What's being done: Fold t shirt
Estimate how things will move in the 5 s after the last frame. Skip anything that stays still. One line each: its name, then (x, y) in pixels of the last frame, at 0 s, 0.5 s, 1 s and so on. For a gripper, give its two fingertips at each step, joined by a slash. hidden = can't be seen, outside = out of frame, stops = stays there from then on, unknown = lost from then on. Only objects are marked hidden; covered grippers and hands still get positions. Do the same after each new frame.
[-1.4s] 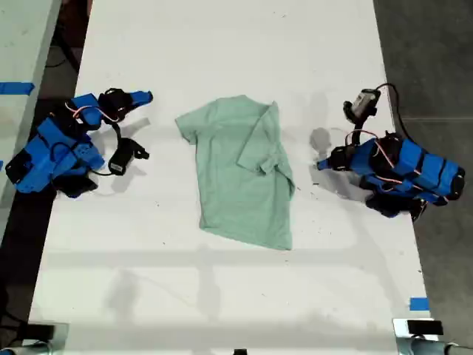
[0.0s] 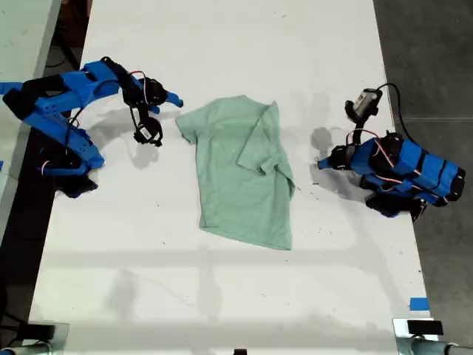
robot's left gripper: (168, 98)/(183, 94) (188, 110)/(198, 109) (203, 106)/(203, 106) (239, 111)/(240, 111) (245, 112)/(258, 111) (182, 80)/(182, 80) (185, 111)/(185, 111) (150, 90)/(150, 90) stops

